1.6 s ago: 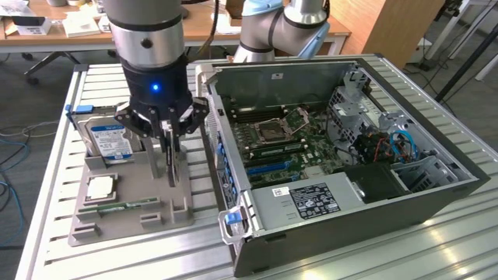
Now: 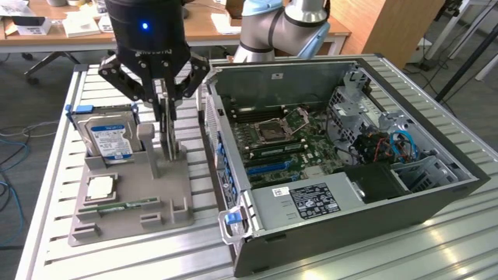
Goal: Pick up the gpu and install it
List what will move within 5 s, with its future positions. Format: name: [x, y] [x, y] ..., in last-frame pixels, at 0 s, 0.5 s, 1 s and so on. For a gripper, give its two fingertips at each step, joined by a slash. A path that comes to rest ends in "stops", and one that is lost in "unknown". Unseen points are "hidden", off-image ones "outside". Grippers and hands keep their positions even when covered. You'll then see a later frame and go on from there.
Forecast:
graphics card: [167, 127] [165, 117] [163, 107] [161, 97] [160, 92] [160, 91] [167, 91] [177, 90] [192, 88] [207, 87] [220, 86]
gripper: [173, 120]/[162, 121] [171, 109]/[160, 110] [170, 100]/[158, 101] [169, 94]/[157, 95] [169, 90]/[156, 90] [169, 89]/[156, 90] [173, 89]/[161, 90] [184, 88]/[172, 89] [197, 87]/[185, 88] [211, 86]/[199, 86] [224, 85]/[213, 85]

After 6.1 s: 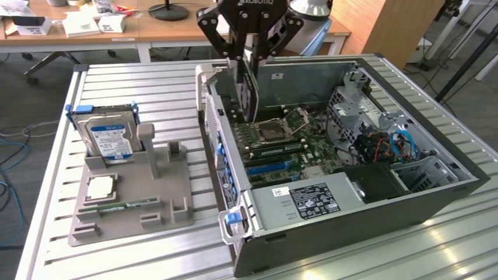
graphics card: [247, 84] [258, 83] [268, 83] [278, 82] [285, 81] [292, 81] [298, 80] [303, 80] [307, 79] [310, 79] [314, 79]
gripper: [249, 83]/[239, 83] [259, 82]/[249, 82] [268, 81]/[258, 82] [277, 81]/[267, 81] [285, 80]/[275, 80] [292, 79]/[283, 80] [297, 79]/[287, 79] [303, 78]/[294, 79] [308, 78]/[299, 79] [314, 78]/[304, 78] [317, 77]/[308, 78]

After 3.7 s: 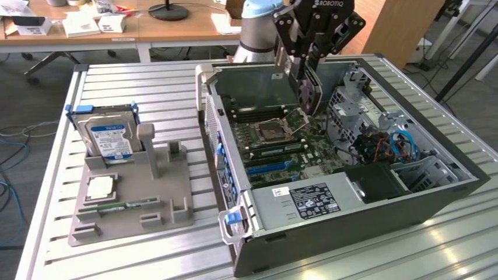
graphics card: [305, 79] [308, 79] [312, 79] [315, 79] [315, 79] [315, 80] [314, 82] stops
gripper: [306, 78]/[296, 79] [310, 78]/[301, 78] [316, 77]/[307, 78] [317, 77]/[308, 78] [318, 77]/[309, 78] [318, 77]/[309, 78] [317, 81]/[308, 81] [315, 85]/[306, 86] stops

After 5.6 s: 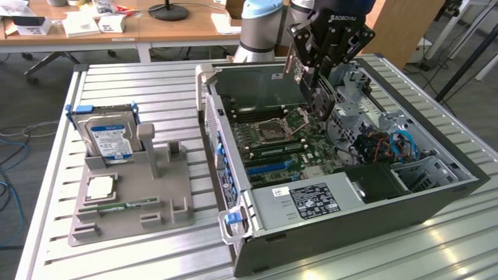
graphics card: [314, 86] [313, 85] [312, 85] [310, 84] [309, 84] [307, 83] [305, 84] [304, 85] [302, 85] stops

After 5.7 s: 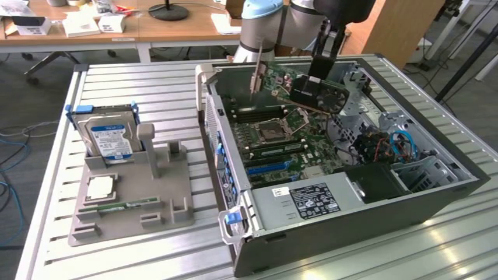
graphics card: [299, 87] [298, 88] [298, 89] [297, 90] [297, 91] [296, 93] [296, 94] [296, 96] [295, 98] [294, 102] [293, 104]
gripper: [310, 88]/[309, 93] [310, 89]/[309, 94] [309, 89]/[309, 95] [308, 90]/[309, 96] [307, 90]/[309, 96] [307, 91]/[310, 97] [306, 92]/[310, 98] [306, 92]/[310, 98] [305, 95]/[309, 101] [304, 98]/[308, 104] [302, 100]/[306, 106]

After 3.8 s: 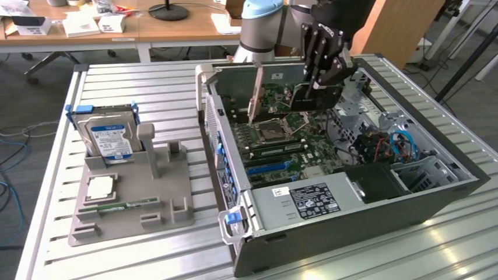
graphics card: [296, 97] [295, 100] [293, 103] [293, 105] [292, 107] [290, 110] [290, 112] [289, 116] [288, 119] [287, 122] [286, 125]
gripper: [305, 93]/[309, 99] [304, 97]/[308, 103] [303, 99]/[307, 105] [302, 101]/[306, 107] [301, 102]/[305, 108] [300, 106]/[304, 112] [299, 108]/[303, 114] [299, 111]/[302, 117] [297, 114]/[301, 120] [296, 118]/[300, 124] [295, 121]/[299, 127]

